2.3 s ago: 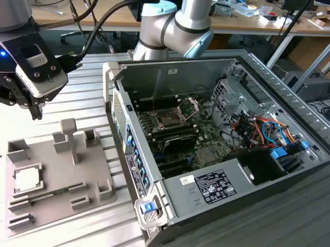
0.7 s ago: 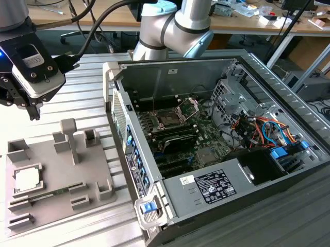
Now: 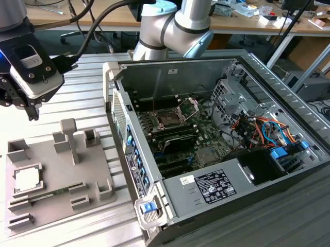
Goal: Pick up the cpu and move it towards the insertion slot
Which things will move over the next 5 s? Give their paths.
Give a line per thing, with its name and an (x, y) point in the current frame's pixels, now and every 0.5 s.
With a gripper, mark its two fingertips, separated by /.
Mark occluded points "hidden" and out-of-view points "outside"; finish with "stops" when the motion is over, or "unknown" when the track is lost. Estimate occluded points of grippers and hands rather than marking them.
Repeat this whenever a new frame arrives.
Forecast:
black robot gripper: (30, 120)/(36, 120) (30, 121)/(36, 120) (29, 122)/(35, 121) (28, 122)/(34, 122) (28, 123)/(34, 123) (28, 125)/(34, 124) (28, 125)/(34, 125) (28, 126)/(34, 125) stops

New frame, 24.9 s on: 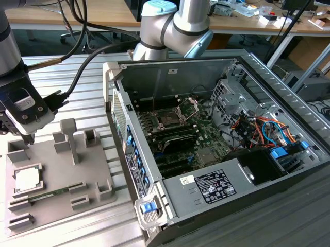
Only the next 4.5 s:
black robot gripper: (26, 145)/(32, 144) (27, 146)/(32, 145) (27, 147)/(33, 146) (27, 147)/(33, 147) (27, 148)/(33, 148) (27, 149)/(33, 149) (28, 150)/(33, 150) stops

